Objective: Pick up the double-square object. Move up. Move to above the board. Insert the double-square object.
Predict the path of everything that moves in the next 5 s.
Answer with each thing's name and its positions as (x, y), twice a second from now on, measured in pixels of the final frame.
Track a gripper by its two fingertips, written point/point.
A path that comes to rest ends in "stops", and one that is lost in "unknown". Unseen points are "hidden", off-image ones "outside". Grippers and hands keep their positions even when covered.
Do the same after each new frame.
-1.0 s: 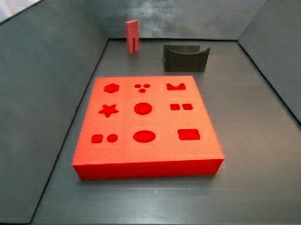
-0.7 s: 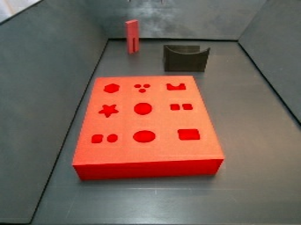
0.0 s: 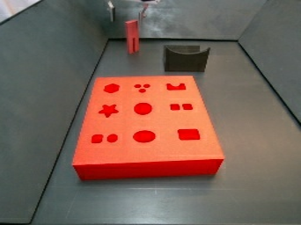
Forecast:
red double-square peg: (133, 37) (131, 37) (129, 36) (128, 33) (128, 25) (128, 13) (128, 1) hidden hidden hidden hidden
gripper: (141, 26)/(117, 22) (140, 33)/(127, 30) (136, 32)/(126, 30) (135, 32)/(125, 30) (135, 20)/(125, 18) (136, 8)/(125, 6) outside outside outside outside outside

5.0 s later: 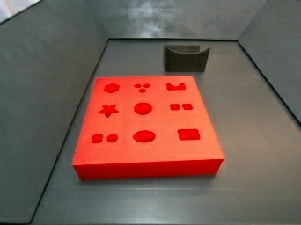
red double-square peg: hidden hidden hidden (167, 9) (182, 33) (189, 59) (185, 75) (185, 81) (184, 88) (187, 85) (182, 84)
gripper: outside outside outside outside (204, 29)/(181, 26) (204, 54)/(185, 49) (195, 75)/(183, 67) (194, 79)/(187, 70) (191, 88)/(185, 77) (194, 84)/(190, 74) (185, 84)/(182, 74)

